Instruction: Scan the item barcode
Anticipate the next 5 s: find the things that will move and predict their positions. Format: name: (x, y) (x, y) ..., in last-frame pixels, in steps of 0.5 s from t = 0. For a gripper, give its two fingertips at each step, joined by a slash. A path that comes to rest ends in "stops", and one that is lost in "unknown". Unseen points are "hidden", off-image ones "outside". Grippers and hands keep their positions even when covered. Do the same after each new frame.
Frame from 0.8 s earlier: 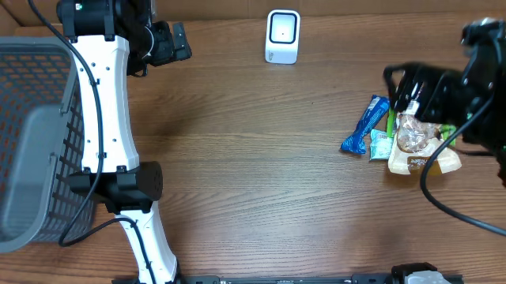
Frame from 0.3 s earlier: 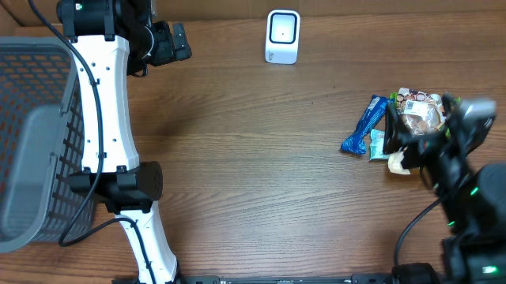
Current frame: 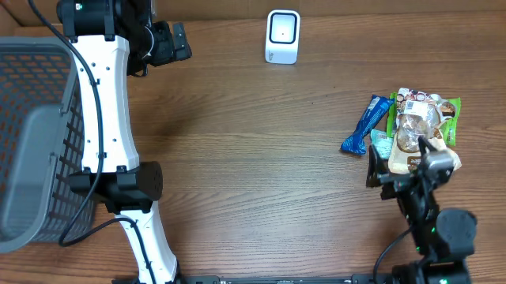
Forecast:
robot's left gripper: (147, 67)/(188, 54) (147, 67)/(188, 54) (147, 67)/(188, 54) (147, 67)/(188, 54) (167, 83)/(209, 74) (140, 146)/(184, 136) (122, 133)/(171, 133) (147, 155)/(191, 165) (151, 161)/(193, 171) stops
robot's right gripper: (371, 150)/(417, 141) (368, 164)/(411, 157) stops

